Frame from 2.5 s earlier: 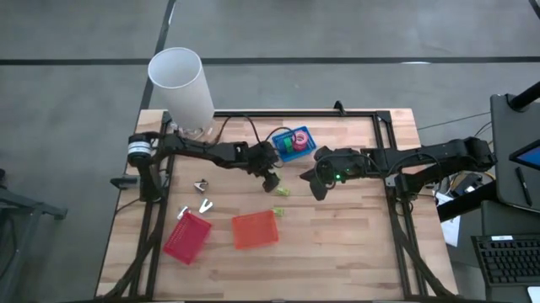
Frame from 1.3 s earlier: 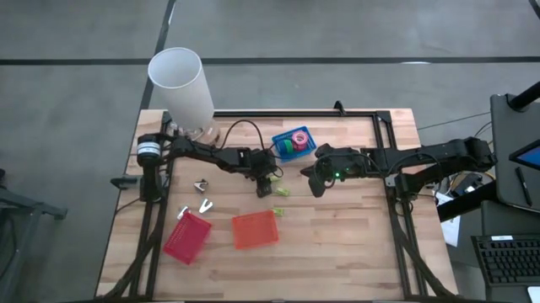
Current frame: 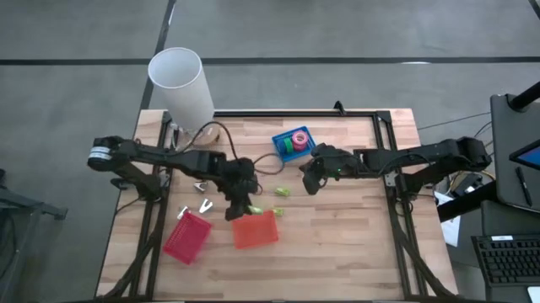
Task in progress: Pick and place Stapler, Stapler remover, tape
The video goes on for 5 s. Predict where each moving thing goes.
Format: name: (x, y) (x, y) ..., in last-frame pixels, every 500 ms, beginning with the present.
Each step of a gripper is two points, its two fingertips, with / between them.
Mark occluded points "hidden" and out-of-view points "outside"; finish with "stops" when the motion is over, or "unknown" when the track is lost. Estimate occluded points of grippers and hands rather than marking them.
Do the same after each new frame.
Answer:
small green stapler: (255, 210) (253, 218) (251, 227) stops
robot's left gripper: (252, 207)/(251, 212) (252, 217)/(251, 223) (254, 218)/(253, 225) (265, 187)/(265, 195) (271, 158)/(273, 166) (271, 155)/(273, 163) (270, 155)/(272, 162) (263, 154)/(266, 158) (256, 155)/(259, 159) stops
robot's right gripper: (299, 168)/(299, 168) (296, 173)/(296, 173) (295, 173)/(295, 173) (289, 184)/(290, 183) (283, 197)/(287, 187) (281, 201)/(285, 189) (282, 197)/(284, 190) (279, 187)/(279, 186) (280, 191)/(281, 186) (278, 200)/(281, 187) (277, 199)/(279, 190)

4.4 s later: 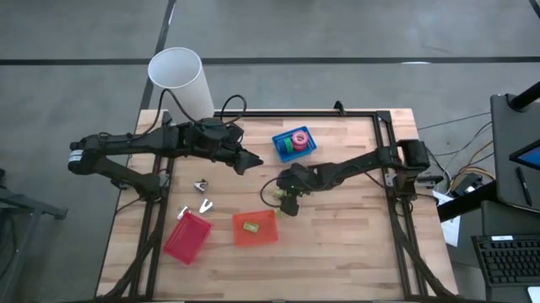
small green stapler: (279, 194) (279, 194) (273, 187) (266, 180) (260, 173) (255, 166) (254, 162) (254, 159) (253, 161) (250, 176) (250, 205)
robot's left gripper: (256, 155)/(260, 159) (256, 155)/(259, 159) (256, 155)/(259, 159) (250, 159)/(255, 163) (239, 155)/(245, 158) (245, 151)/(251, 152) (247, 155)/(252, 157) (248, 156)/(253, 158) (249, 156)/(251, 157) (244, 175)/(245, 176) (247, 212)/(248, 213)
robot's right gripper: (278, 199)/(282, 187) (277, 200)/(279, 190) (277, 198)/(279, 193) (265, 184)/(266, 179) (256, 171)/(258, 165) (252, 166)/(254, 160) (252, 162)/(254, 156) (250, 161)/(251, 154) (251, 164)/(254, 155) (274, 177)/(276, 166) (286, 191)/(288, 181)

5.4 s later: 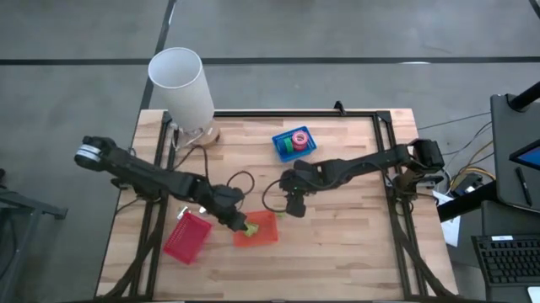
small green stapler: (250, 230) (257, 226) (263, 225) stops
small green stapler: (278, 211) (278, 211) (278, 211) (278, 211) (278, 212) (278, 213) (274, 203) (268, 192) (263, 185) (260, 186) (257, 188)
robot's left gripper: (245, 228)/(247, 229) (251, 221)/(254, 223) (257, 211)/(260, 213) (252, 189)/(253, 193) (248, 183)/(249, 186) (248, 184)/(249, 187) (248, 184)/(249, 187) (248, 179)/(250, 180) (252, 181)/(254, 182) stops
robot's right gripper: (285, 197)/(287, 188) (287, 205)/(289, 197) (281, 212)/(282, 203) (281, 216)/(283, 201) (276, 218)/(277, 203) (274, 217)/(275, 207) (278, 212)/(278, 207) (278, 197)/(279, 191) (261, 189)/(262, 182) (255, 186)/(256, 179) (254, 189)/(256, 182)

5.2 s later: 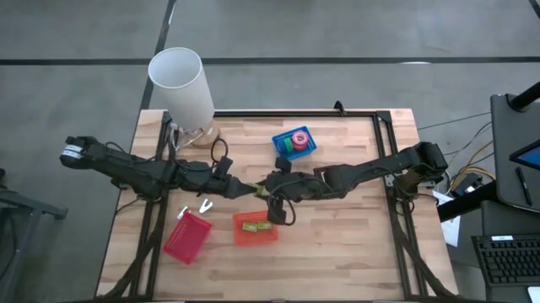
small green stapler: (256, 189) (249, 203) (252, 224) (256, 230) (260, 236) stops
robot's left gripper: (254, 186)/(254, 187) (248, 201)/(249, 202) (252, 223)/(254, 223) (255, 226)/(258, 227) (255, 216)/(259, 217) (220, 208)/(226, 212) (209, 204)/(214, 210) (193, 208)/(199, 214) (188, 216)/(195, 222) (183, 207)/(190, 212) (185, 205)/(190, 210)
robot's right gripper: (255, 195)/(257, 185) (269, 211)/(271, 195) (276, 204)/(278, 190) (278, 202)/(281, 189) (278, 200)/(281, 187) stops

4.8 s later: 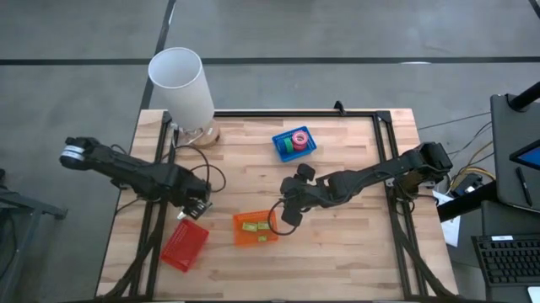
grey staple remover: (184, 213) (184, 213) (184, 213) hidden hidden hidden (183, 238) hidden hidden (192, 237) (192, 237)
robot's left gripper: (184, 205)/(191, 211) (185, 207)/(188, 210) (185, 210)/(187, 212) (192, 204)/(194, 205) (201, 199)/(202, 200) (201, 214)/(202, 216) (184, 237)/(186, 239) (180, 237)/(182, 240) (188, 239)/(193, 245) (212, 225)/(217, 230) (220, 211)/(225, 215)
robot's right gripper: (280, 199)/(284, 187) (279, 198)/(284, 186) (277, 196)/(281, 184) (276, 194)/(281, 183) (276, 192)/(281, 181) (276, 192)/(281, 181) (278, 193)/(282, 181) (279, 192)/(283, 181) (278, 192)/(278, 191) (299, 192)/(299, 192) (326, 179)/(326, 179)

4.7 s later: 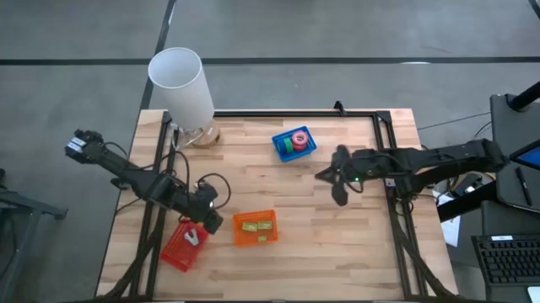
robot's left gripper: (216, 219)/(221, 224) (221, 207)/(227, 210) (219, 199)/(225, 203) (206, 180)/(211, 186) (206, 170)/(207, 178) (204, 174)/(203, 181) (208, 175)/(207, 182) (212, 174)/(212, 181) (212, 178)/(212, 180) (208, 180)/(208, 181) (197, 204)/(197, 205)
robot's right gripper: (314, 178)/(314, 178) (328, 180)/(328, 180) (334, 182)/(334, 182) stops

